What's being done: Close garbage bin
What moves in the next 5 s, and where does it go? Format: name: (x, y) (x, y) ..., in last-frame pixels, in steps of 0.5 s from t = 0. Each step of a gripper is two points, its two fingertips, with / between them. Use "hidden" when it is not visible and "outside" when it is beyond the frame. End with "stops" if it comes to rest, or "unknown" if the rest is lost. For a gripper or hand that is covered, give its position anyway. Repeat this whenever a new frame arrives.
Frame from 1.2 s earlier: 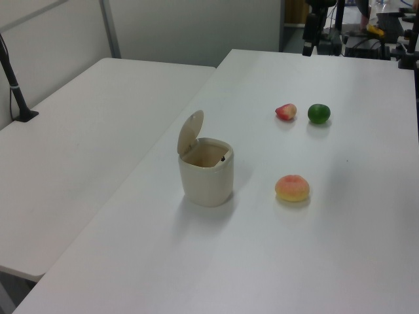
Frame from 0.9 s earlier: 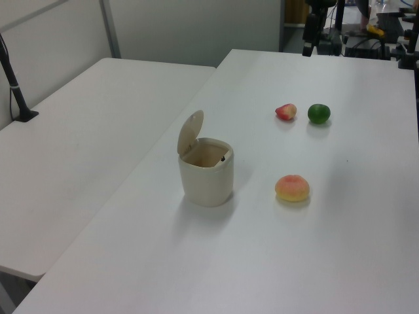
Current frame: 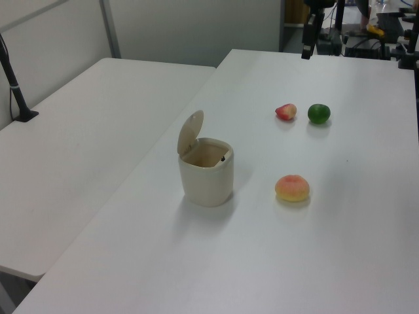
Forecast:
gripper: (308, 55)/(305, 59) (291, 61)/(291, 62) (252, 67)/(252, 67) (221, 79)/(220, 79) (202, 90)/(202, 90) (192, 108)/(192, 108) (191, 111)/(191, 112) (196, 128)/(195, 128) (207, 143)/(207, 143) (211, 154)/(211, 154) (212, 155)/(212, 155)

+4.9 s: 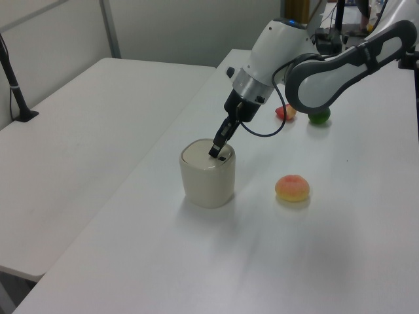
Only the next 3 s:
gripper: (212, 155)/(212, 155) (212, 154)/(212, 154) (225, 140)/(225, 140) (269, 97)/(260, 105) (311, 58)/(300, 69) (326, 42)/(314, 51) (323, 41)/(316, 51)

